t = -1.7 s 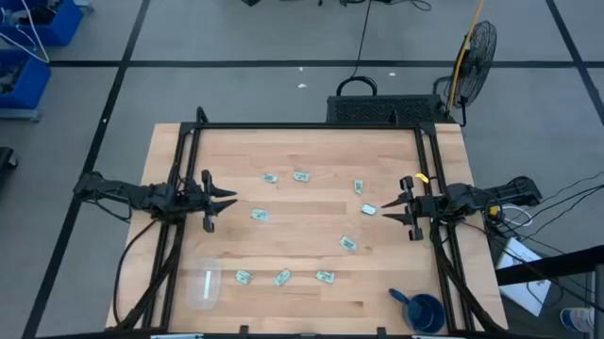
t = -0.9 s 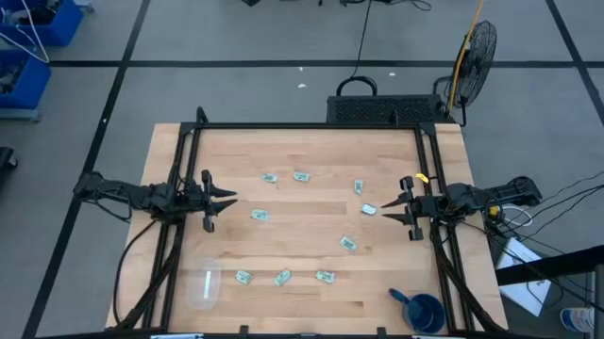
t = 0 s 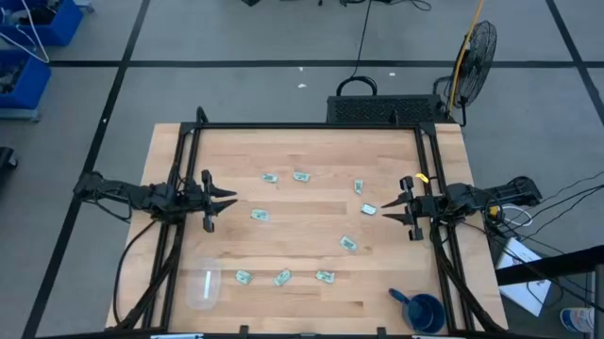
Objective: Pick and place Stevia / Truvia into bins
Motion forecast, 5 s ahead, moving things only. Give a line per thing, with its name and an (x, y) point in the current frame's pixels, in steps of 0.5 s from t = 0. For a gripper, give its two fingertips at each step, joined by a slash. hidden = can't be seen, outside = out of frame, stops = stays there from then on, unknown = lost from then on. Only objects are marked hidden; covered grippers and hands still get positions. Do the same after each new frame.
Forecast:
robot's left gripper: (237, 194)/(237, 200) (237, 194)/(237, 200) (236, 193)/(237, 199) (236, 193)/(236, 198) (236, 193)/(236, 198) (232, 182)/(233, 187) (241, 192)/(242, 197) (250, 259)/(249, 265) (252, 273)/(252, 275) (253, 272)/(252, 281) (250, 272)/(250, 279)
robot's right gripper: (383, 216)/(382, 209) (383, 216)/(382, 209) (383, 216)/(382, 209) (383, 216)/(382, 209) (383, 216)/(382, 209) (385, 215)/(383, 209) (404, 173)/(406, 167) (404, 173)/(406, 167) (404, 173)/(406, 167) (399, 176)/(401, 170) (397, 177)/(399, 172)

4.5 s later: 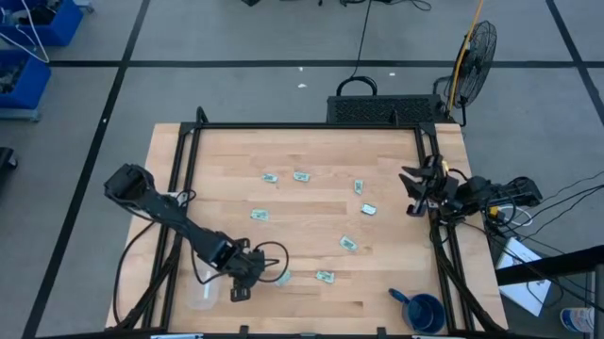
robot's left gripper: (253, 272)/(252, 281) (250, 272)/(250, 279) (246, 272)/(246, 273) (237, 267)/(237, 267) (217, 282)/(217, 282) (213, 275)/(213, 275) (214, 270)/(215, 274) (204, 265)/(205, 268) (237, 216)/(238, 219) (254, 204)/(256, 206) (250, 204)/(254, 211)
robot's right gripper: (399, 176)/(401, 170) (397, 177)/(399, 172) (397, 177)/(399, 172) (397, 177)/(399, 172) (397, 178)/(399, 172) (400, 175)/(402, 170) (400, 176)/(402, 170) (398, 177)/(400, 171) (381, 193)/(381, 187) (334, 220)/(334, 214) (329, 216)/(329, 209)

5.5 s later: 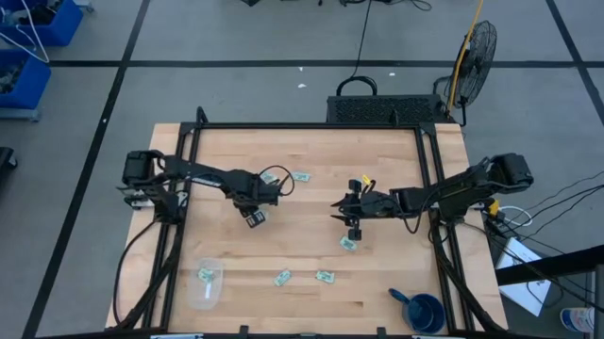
green sweetener packet: (270, 178) (270, 178) hidden hidden hidden hidden hidden hidden hidden hidden (214, 278)
robot's left gripper: (243, 202)/(246, 208) (246, 206)/(249, 212) (274, 183)/(276, 189) (271, 178)/(273, 184) (271, 176)/(273, 182) (268, 184)/(268, 184) (228, 248)/(228, 249) (211, 278)/(211, 278) (216, 270)/(219, 274) (223, 256)/(225, 261) (244, 214)/(246, 219)
robot's right gripper: (329, 215)/(330, 206) (329, 215)/(330, 206) (327, 211)/(327, 202) (327, 211)/(327, 202) (327, 211)/(327, 202) (327, 211)/(327, 202) (327, 211)/(327, 202) (327, 211)/(327, 202) (327, 211)/(327, 202) (330, 208)/(331, 199) (361, 210)/(364, 202)

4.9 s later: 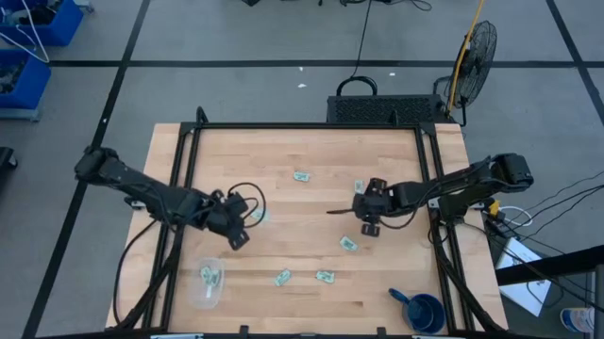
white and green sweetener packet: hidden hidden (354, 209) hidden (347, 224) (347, 224) (347, 224) (345, 222) (339, 224) (333, 225) (327, 225)
robot's left gripper: (242, 217)/(245, 222) (244, 213)/(247, 217) (245, 211)/(247, 215) (246, 210)/(249, 214) (266, 212)/(268, 217) (266, 212)/(268, 217) (266, 212)/(268, 217) (266, 211)/(268, 216) (287, 217)/(288, 223) (302, 219)/(302, 225) (302, 207)/(301, 215)
robot's right gripper: (359, 211)/(361, 204) (367, 214)/(370, 206) (362, 217)/(364, 208) (347, 217)/(348, 213) (347, 217)/(347, 214) (347, 226)/(348, 216) (348, 231)/(350, 221) (346, 228)/(347, 222) (340, 224)/(340, 222) (323, 223)/(323, 218) (327, 222)/(328, 215)

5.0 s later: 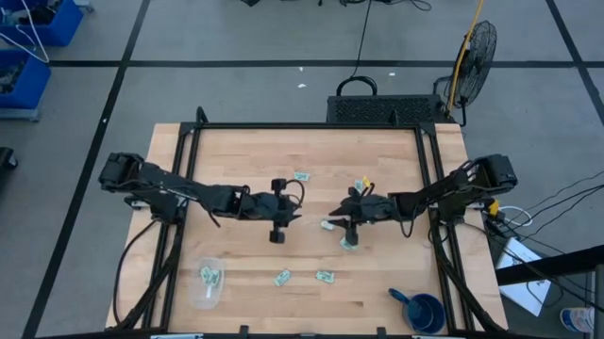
white and green sweetener packet: (327, 225) (325, 224) (326, 223) (322, 221) (319, 221) (317, 221) (314, 221) (307, 219) (282, 231) hidden hidden
robot's left gripper: (302, 207)/(301, 215) (303, 201)/(303, 216) (304, 213)/(302, 227) (316, 216)/(316, 231) (317, 214)/(317, 228) (317, 219)/(317, 223) (317, 221)/(317, 222) (311, 217)/(311, 217) (284, 230)/(283, 231) (227, 270)/(227, 271) (200, 288)/(201, 289)
robot's right gripper: (327, 222)/(328, 215) (325, 233)/(326, 222) (325, 225)/(325, 222) (320, 223)/(320, 222) (316, 224)/(316, 222) (316, 223)/(316, 222) (316, 227)/(316, 219) (319, 239)/(316, 228) stops

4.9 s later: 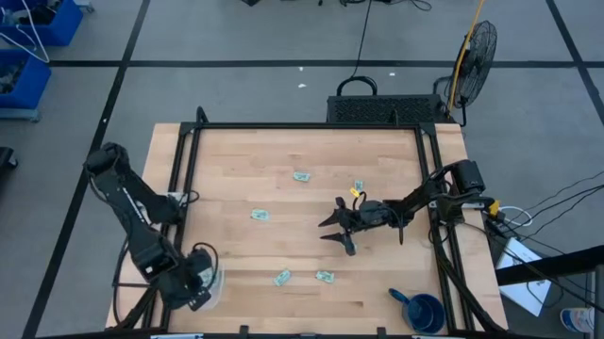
green sweetener packet: (359, 186) (359, 186) (359, 186) hidden (359, 186) (347, 193) (326, 205) (306, 217) (293, 222) (285, 222) (284, 221)
robot's left gripper: (201, 289)/(201, 290) (199, 286)/(202, 290) (224, 260)/(226, 265) (243, 217)/(246, 222) (246, 205)/(249, 209) (251, 206)/(254, 211) (274, 211)/(275, 217) (285, 216)/(285, 224) (284, 215)/(282, 231) (290, 219)/(287, 235) (290, 222)/(290, 227)
robot's right gripper: (319, 237)/(317, 227) (319, 237)/(317, 227) (321, 236)/(319, 226) (346, 197)/(350, 187) (353, 191)/(358, 183) (343, 187)/(344, 187) (332, 207)/(332, 207) (309, 221)/(309, 221) (288, 222)/(288, 222) stops

